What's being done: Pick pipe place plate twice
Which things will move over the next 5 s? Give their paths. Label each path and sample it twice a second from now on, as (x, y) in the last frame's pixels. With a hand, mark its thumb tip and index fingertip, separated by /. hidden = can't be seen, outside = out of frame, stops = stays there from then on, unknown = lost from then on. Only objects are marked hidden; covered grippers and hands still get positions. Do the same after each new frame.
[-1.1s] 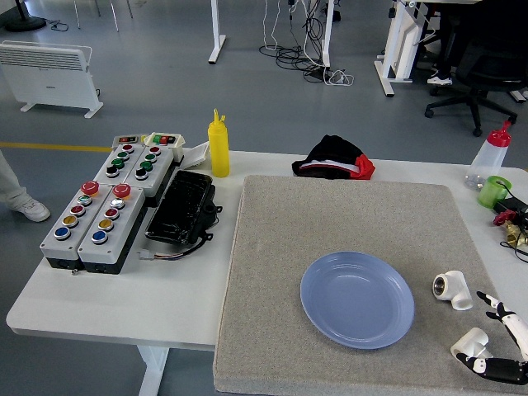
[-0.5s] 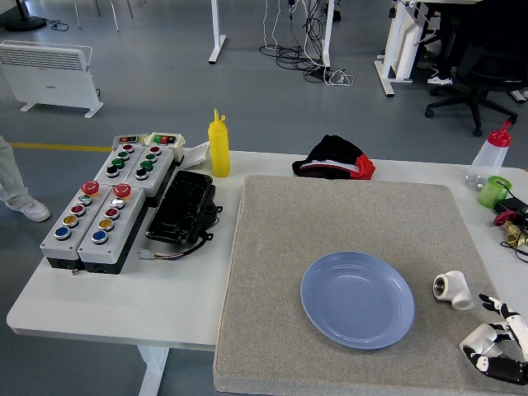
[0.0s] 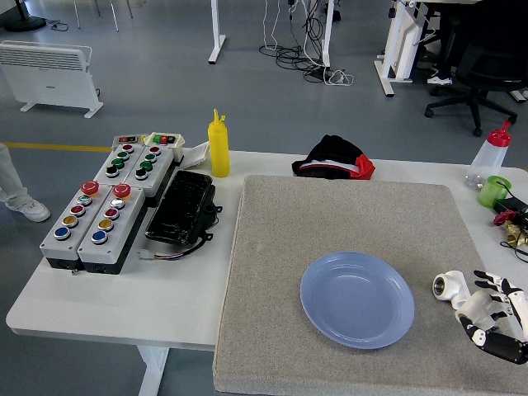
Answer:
white pipe tee with protruding metal fitting: (478, 311) (397, 290) (377, 297) (361, 295) stops
white pipe tee with threaded socket: (453, 290) (453, 290) (453, 290) (453, 290) (453, 290) (453, 289) (456, 287) (451, 275) (400, 264) (337, 275) (323, 298)
black and white robot hand: (461, 318)/(475, 272) (383, 300)/(389, 251) (379, 300)/(385, 244) (423, 278)/(441, 222) (438, 287)/(459, 239) (434, 303)/(451, 257) (439, 298)/(448, 264) (434, 286)/(440, 256) (384, 278)/(387, 246) (322, 292)/(321, 257) (309, 315)/(306, 282)

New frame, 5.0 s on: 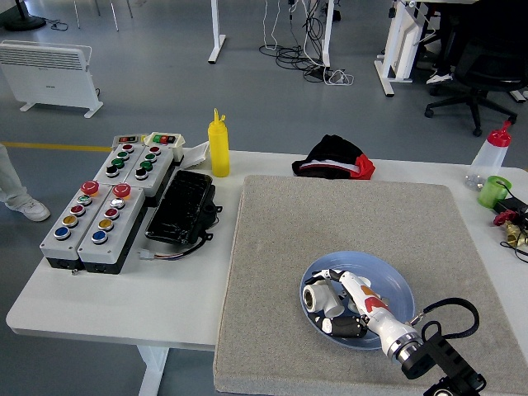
black and white robot hand: (309, 315)/(306, 282) (315, 317)/(311, 278) (317, 300)/(326, 247) (323, 283)/(338, 227) (380, 236)/(410, 188) (455, 223)/(482, 190) outside outside outside outside outside

